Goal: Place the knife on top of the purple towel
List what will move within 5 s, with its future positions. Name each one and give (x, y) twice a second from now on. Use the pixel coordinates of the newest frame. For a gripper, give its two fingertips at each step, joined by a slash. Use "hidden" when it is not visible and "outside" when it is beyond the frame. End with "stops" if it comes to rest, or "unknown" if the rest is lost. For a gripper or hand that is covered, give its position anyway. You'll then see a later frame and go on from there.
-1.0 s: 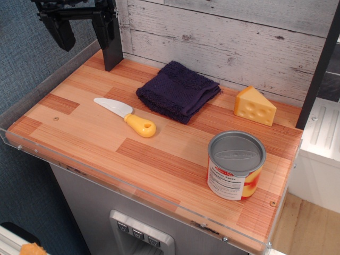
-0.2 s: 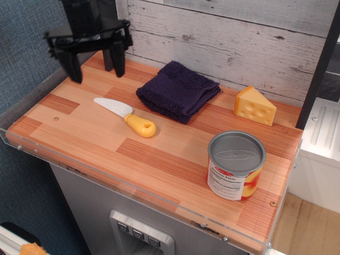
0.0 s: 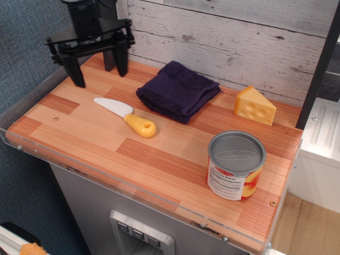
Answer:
toy knife with yellow handle: (128, 117) (128, 117) (128, 117) (129, 118) (129, 118) (131, 115) (129, 100) (149, 76) (162, 73) (167, 79) (171, 83)
black two-finger gripper: (82, 87)/(123, 76) (104, 112)/(141, 98) (112, 131)/(143, 112) (118, 132)/(143, 116) (123, 133)/(144, 120) (128, 127)/(142, 117) (125, 113)/(140, 103) (150, 87)/(161, 76) (170, 87)/(178, 74) (176, 90)/(183, 78) (176, 95)/(188, 79)

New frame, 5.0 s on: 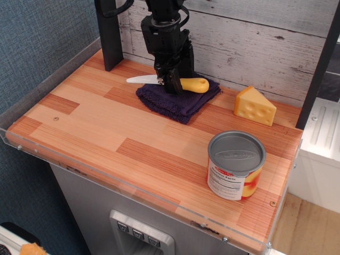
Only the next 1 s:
black two-finger gripper: (176, 95)/(188, 79) (162, 84)/(184, 66) (133, 75)/(171, 65)

